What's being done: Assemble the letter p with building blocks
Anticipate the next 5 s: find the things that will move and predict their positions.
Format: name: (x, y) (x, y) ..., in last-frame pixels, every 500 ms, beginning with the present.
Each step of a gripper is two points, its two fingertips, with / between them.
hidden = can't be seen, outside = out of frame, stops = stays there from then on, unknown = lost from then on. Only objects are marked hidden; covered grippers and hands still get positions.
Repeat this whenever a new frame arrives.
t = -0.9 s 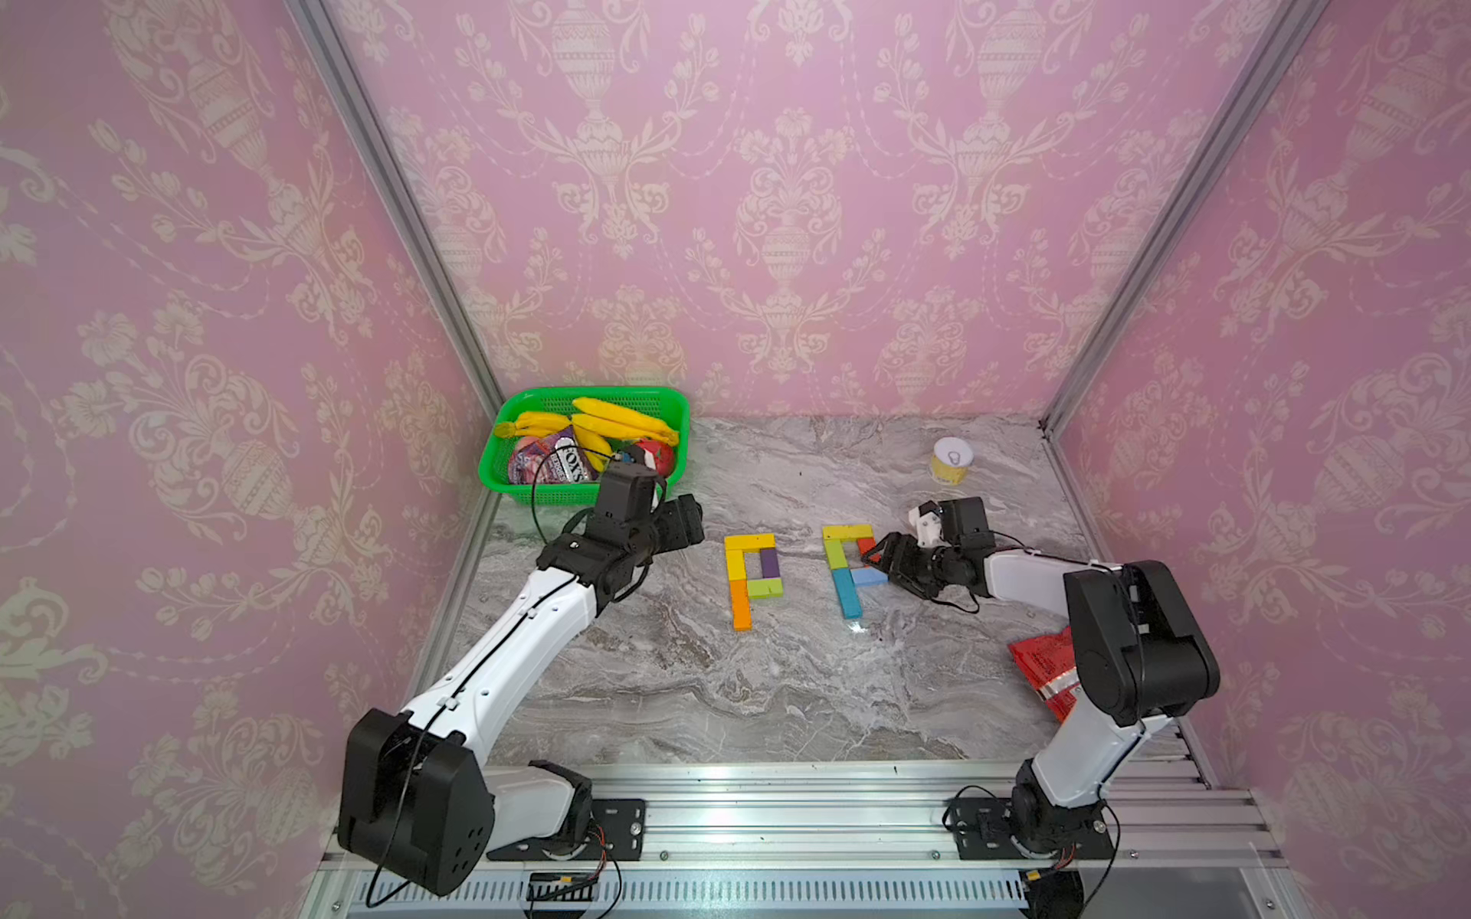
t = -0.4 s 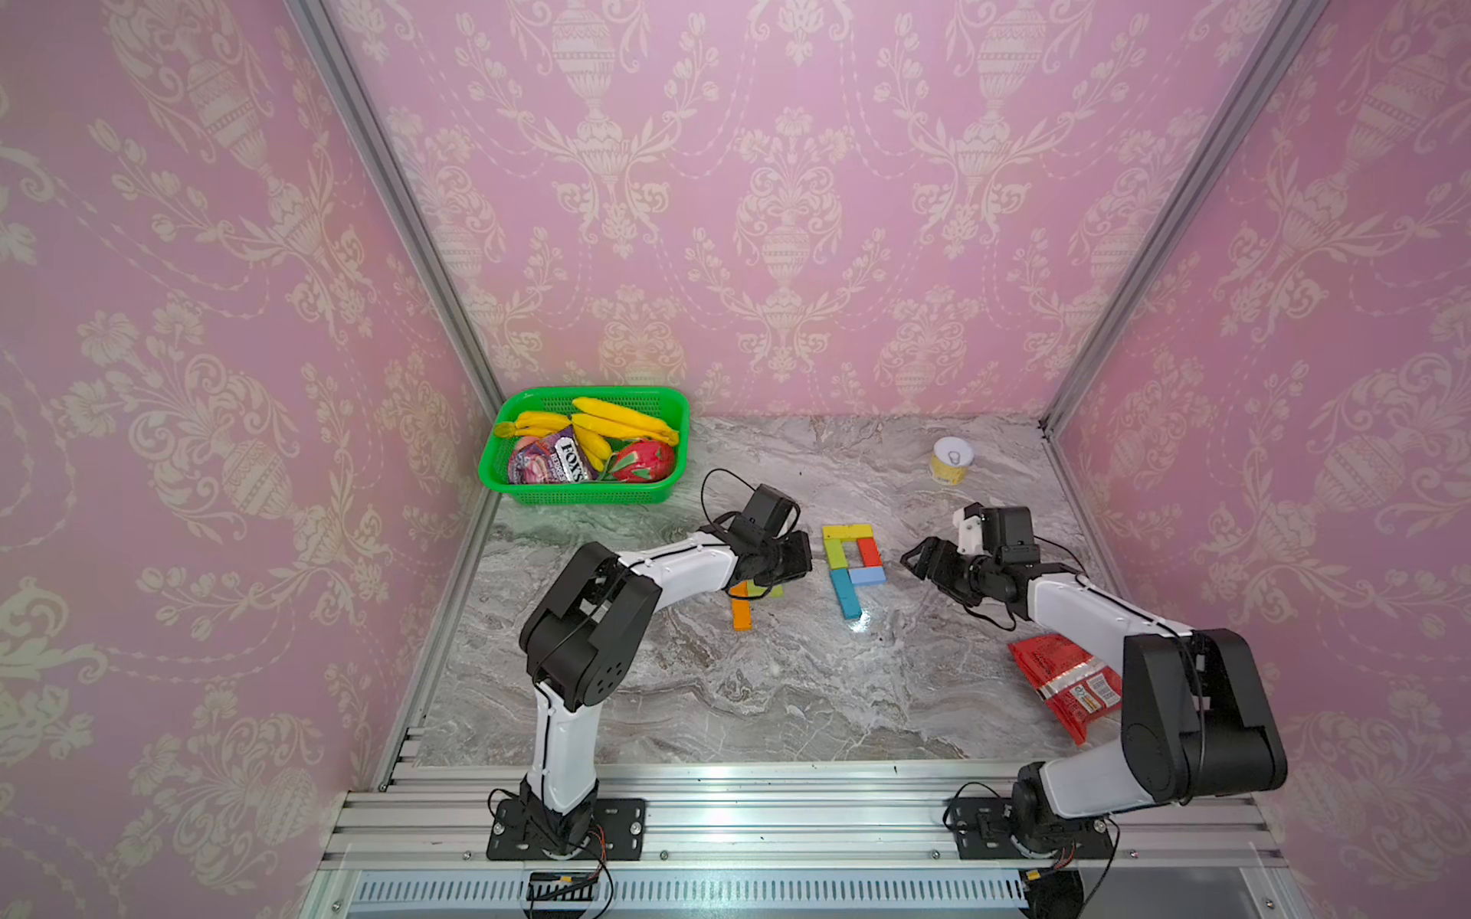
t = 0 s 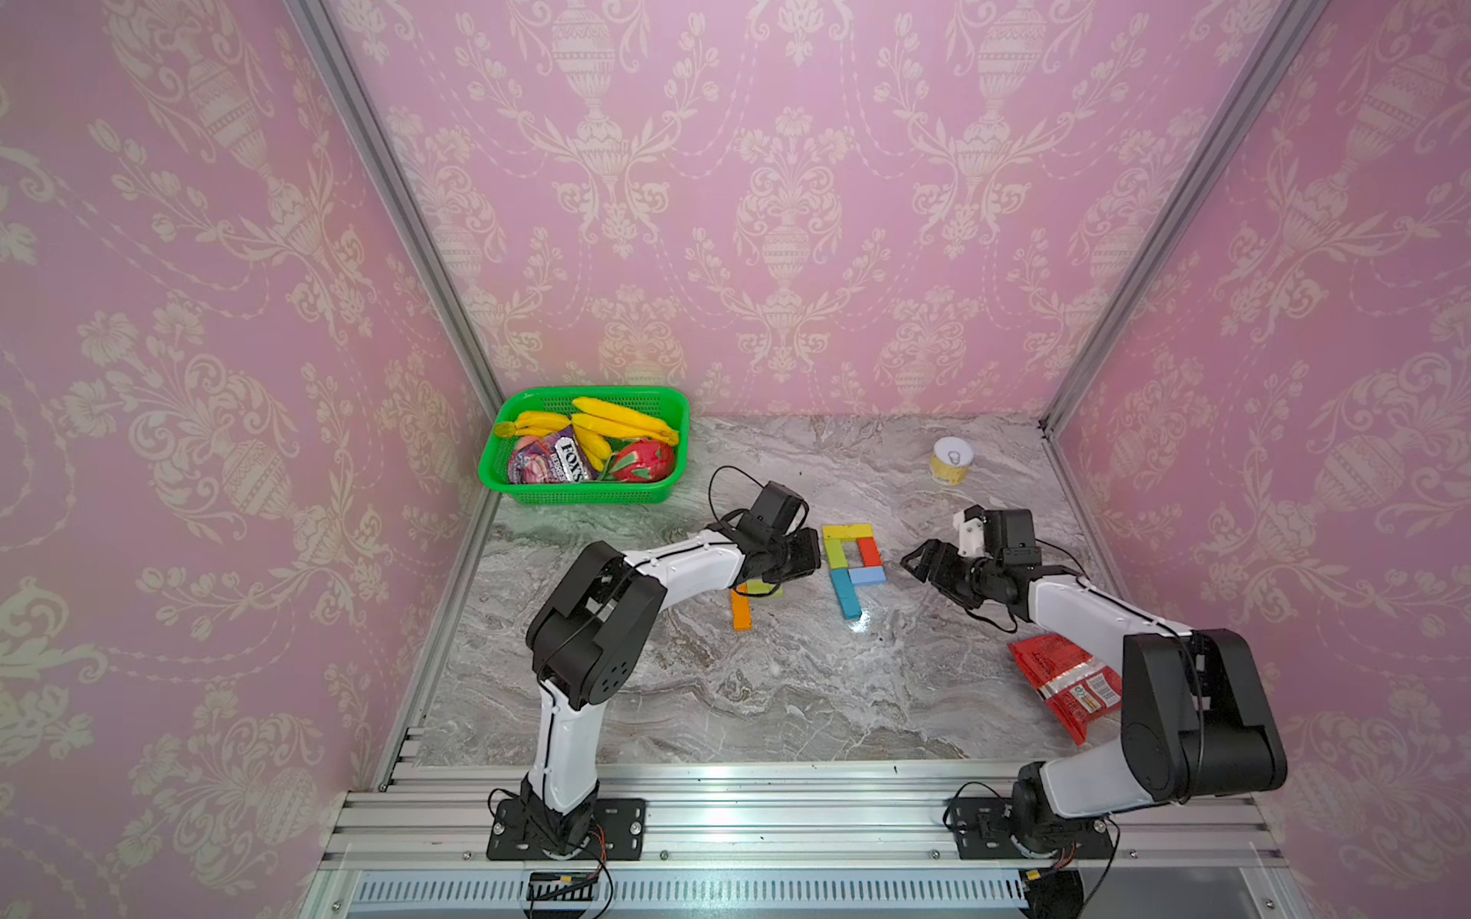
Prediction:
left gripper: (821, 565)/(816, 538) (830, 572)/(827, 545) (833, 579)/(830, 553) (834, 585)/(832, 559) (835, 584)/(833, 558) (838, 580)/(835, 555) (836, 579)/(833, 553) (781, 551)/(775, 519) (649, 535)/(643, 499) (644, 559)/(637, 522) (639, 583)/(632, 545)
right gripper: (917, 579)/(901, 561) (912, 581)/(896, 563) (911, 583)/(895, 564) (910, 584)/(894, 565) (911, 584)/(895, 565) (913, 584)/(897, 565) (915, 584)/(899, 566) (926, 565)/(914, 541) (947, 535)/(949, 503) (945, 558)/(949, 523) (943, 581)/(949, 543)

